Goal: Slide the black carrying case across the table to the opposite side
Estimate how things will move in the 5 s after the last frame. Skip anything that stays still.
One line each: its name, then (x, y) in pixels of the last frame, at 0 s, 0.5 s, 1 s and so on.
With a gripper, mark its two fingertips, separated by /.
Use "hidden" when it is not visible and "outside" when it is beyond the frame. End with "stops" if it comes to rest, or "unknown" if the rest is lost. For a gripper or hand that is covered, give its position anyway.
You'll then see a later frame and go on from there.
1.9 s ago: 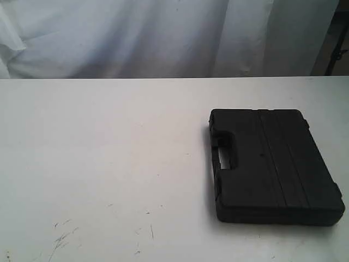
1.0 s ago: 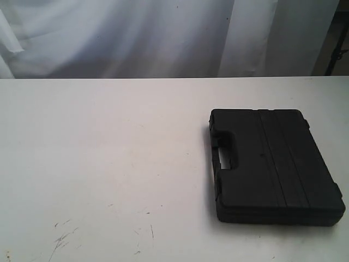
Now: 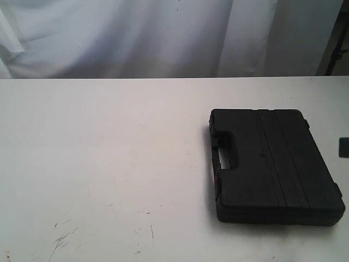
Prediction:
black carrying case: (273, 167) (273, 167) (273, 167) (273, 167) (273, 167) (273, 167) (273, 167) (273, 167) (271, 167) (260, 168) (234, 168)
robot's right gripper: outside outside (270, 105)/(270, 105) (212, 125)/(212, 125) (204, 136)/(204, 136) (203, 140)/(203, 140) (205, 156)/(217, 155) (210, 153)/(225, 152) (210, 162)/(220, 161) (196, 166)/(203, 166) (170, 168)/(177, 168)

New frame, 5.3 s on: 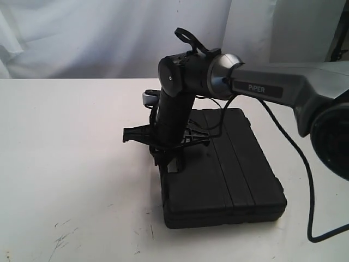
black carrying case: (216, 169) (210, 169) (201, 164) (180, 162) (172, 162) (171, 162) (170, 162) stops
robot's right gripper: (155, 162)/(163, 163) (150, 161)/(158, 161) (140, 151)/(147, 152) (119, 149)/(127, 151) (116, 143)/(123, 145) (117, 147)/(124, 149) (113, 148)/(127, 151) (121, 113)/(137, 116) (152, 65)/(152, 65) (191, 43)/(191, 43) (235, 30)/(235, 30)

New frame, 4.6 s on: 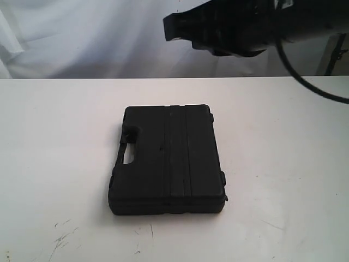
robot's right gripper: (197, 37)/(197, 37) (240, 33)/(240, 33) (340, 82)/(340, 82) outside outside outside outside outside stops

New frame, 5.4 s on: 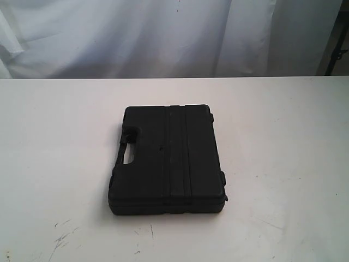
black carrying case: (168, 161) (168, 161) (168, 161) (168, 161) (168, 161) (168, 161) (168, 161) (168, 161) (168, 161) (165, 162) (143, 163)
robot's left gripper: outside outside outside outside outside outside (73, 119)/(73, 119) (113, 140)/(125, 140) (117, 150)/(134, 149) (122, 160)/(129, 160) (108, 159)/(115, 159)

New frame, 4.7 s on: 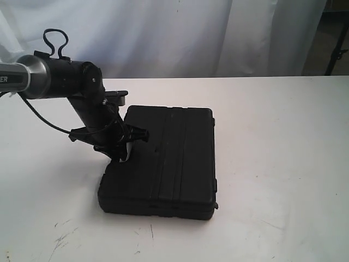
black carrying case: (162, 163) (129, 163) (99, 163) (87, 163) (81, 163) (76, 163) stops
robot's left gripper: (120, 159)/(127, 159) (88, 160)/(95, 160) (57, 160)/(64, 160) (43, 160)/(50, 160) (38, 159)/(45, 159) (32, 159)/(39, 160) (18, 129)/(36, 130) (33, 71)/(33, 71) (4, 115)/(4, 115) outside outside

